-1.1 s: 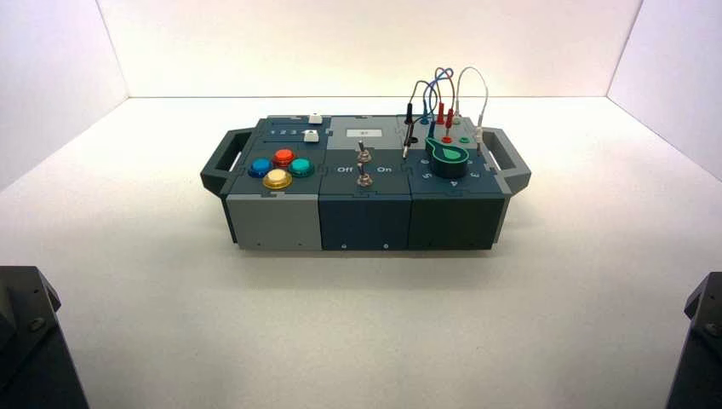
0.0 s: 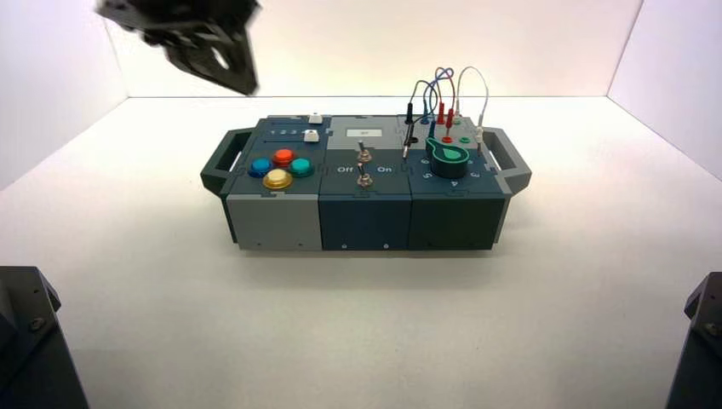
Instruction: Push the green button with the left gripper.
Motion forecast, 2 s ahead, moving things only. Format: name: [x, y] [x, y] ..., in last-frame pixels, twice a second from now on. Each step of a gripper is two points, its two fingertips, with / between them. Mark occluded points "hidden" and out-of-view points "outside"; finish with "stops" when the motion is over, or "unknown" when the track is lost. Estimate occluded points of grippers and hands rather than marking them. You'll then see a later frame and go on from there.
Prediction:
robot's left gripper: [243, 86]/[243, 86] [286, 125]/[286, 125] [306, 144]/[306, 144] [306, 159]/[306, 159] [308, 160]/[308, 160]

